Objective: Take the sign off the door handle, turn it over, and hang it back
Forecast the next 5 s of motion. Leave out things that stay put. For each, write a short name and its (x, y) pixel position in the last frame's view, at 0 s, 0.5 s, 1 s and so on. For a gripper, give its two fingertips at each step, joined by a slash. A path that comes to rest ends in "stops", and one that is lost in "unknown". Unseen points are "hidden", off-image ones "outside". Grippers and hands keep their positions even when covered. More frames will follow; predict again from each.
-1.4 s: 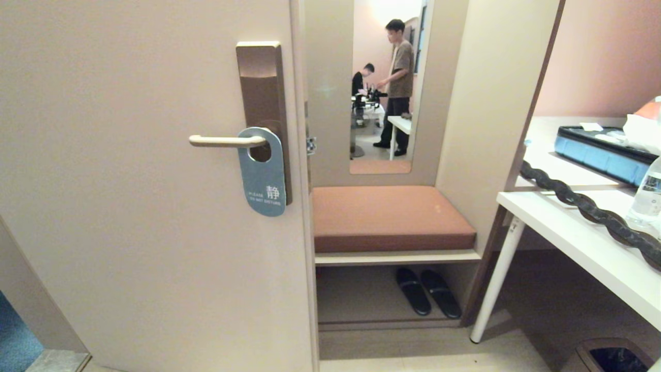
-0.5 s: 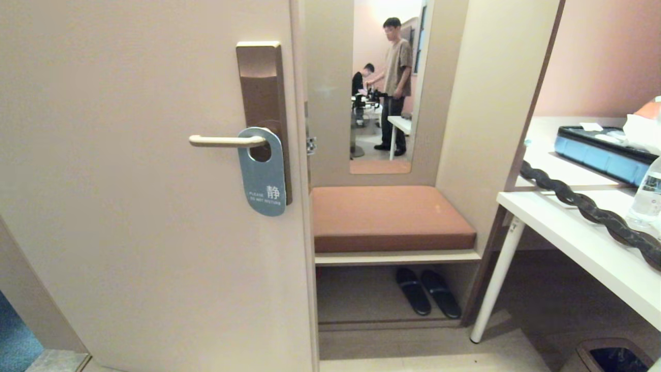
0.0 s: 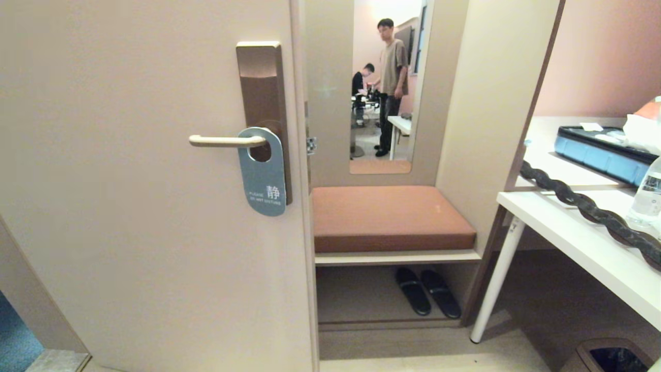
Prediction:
blue do-not-disturb sign: (262, 172) (262, 172) (262, 172) (275, 172) (295, 172) (327, 173) (340, 173) stops

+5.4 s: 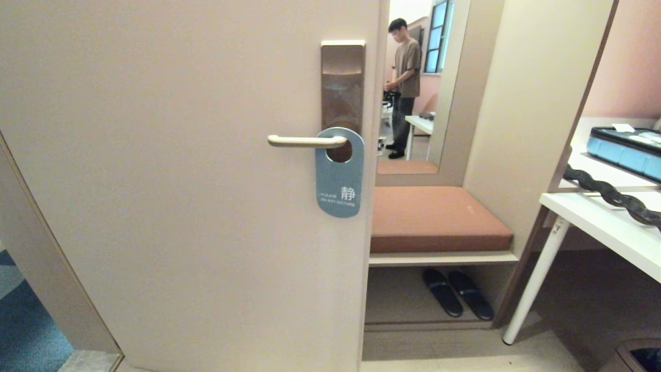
robot's right gripper: outside outside outside outside (629, 209)/(630, 209) (535, 190)/(536, 189) (465, 194)/(465, 194) (432, 169)/(433, 168) (418, 179)/(418, 179) (399, 194)/(400, 190) (390, 202)/(400, 177)

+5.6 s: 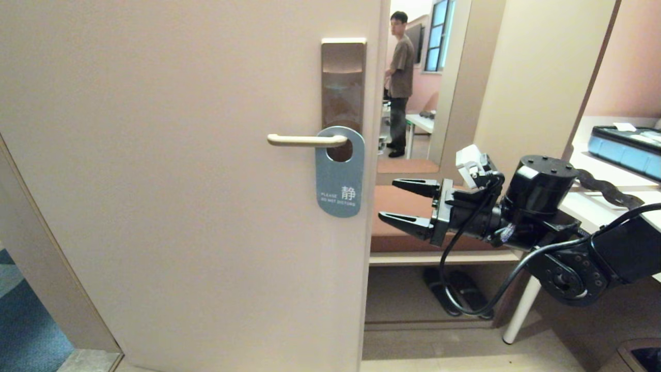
robot's right gripper: (380, 211)/(394, 179) (363, 223)/(379, 186) (358, 218)/(375, 188) (356, 205)/(374, 180) (354, 205)/(372, 180) (349, 207)/(365, 180) (351, 208)/(366, 180) (363, 204)/(379, 180) (359, 199)/(375, 175) (353, 195)/(369, 171) (344, 199)/(360, 174)

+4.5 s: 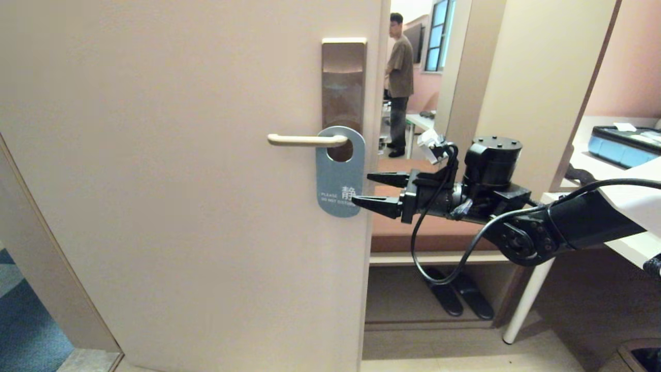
robot's right gripper: (353, 194)/(370, 171) (345, 199)/(361, 174) (336, 192)/(354, 166) (332, 193)/(350, 165) (327, 193)/(346, 164) (325, 194)/(344, 165) (319, 196)/(338, 166) (317, 197)/(336, 167) (319, 191)/(340, 166) (319, 191)/(341, 166) (324, 184)/(338, 170)

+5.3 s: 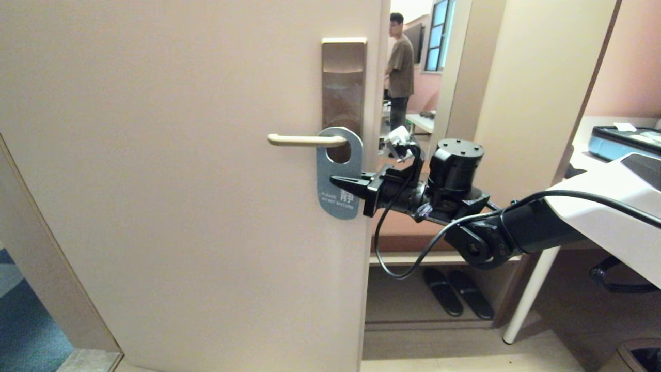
blue do-not-disturb sign: (340, 174) (341, 171) (337, 169) (330, 169) (324, 168) (316, 165) (306, 166) (301, 167) (298, 163) (296, 158) (291, 160)
robot's right gripper: (332, 173)/(337, 169) (338, 166)/(339, 166) (335, 166)/(336, 166) (328, 164)/(329, 164) (321, 164)/(322, 164) (312, 157)/(313, 156) (303, 159)/(304, 159) (298, 154)/(299, 154) (298, 158)/(300, 158) (297, 153)/(298, 153) (288, 151)/(289, 150)

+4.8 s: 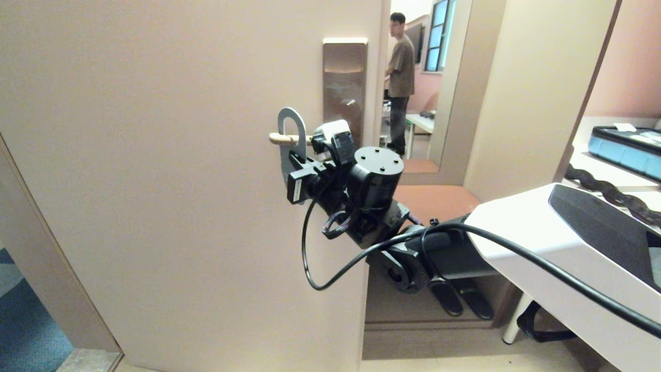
blue do-not-disturb sign: (293, 156) (287, 165) (282, 161) (279, 165) (275, 174) (277, 183) (283, 196) (304, 202) (331, 209) (388, 229) (447, 237)
robot's right gripper: (292, 148)/(293, 148) (283, 159)/(284, 159) (280, 153)/(281, 152) (277, 155)/(278, 155) (273, 164)/(274, 163) (276, 172)/(277, 172) (282, 187)/(283, 186) (295, 194)/(296, 193) (327, 201)/(328, 200) (380, 220)/(381, 219) (466, 223)/(467, 222)

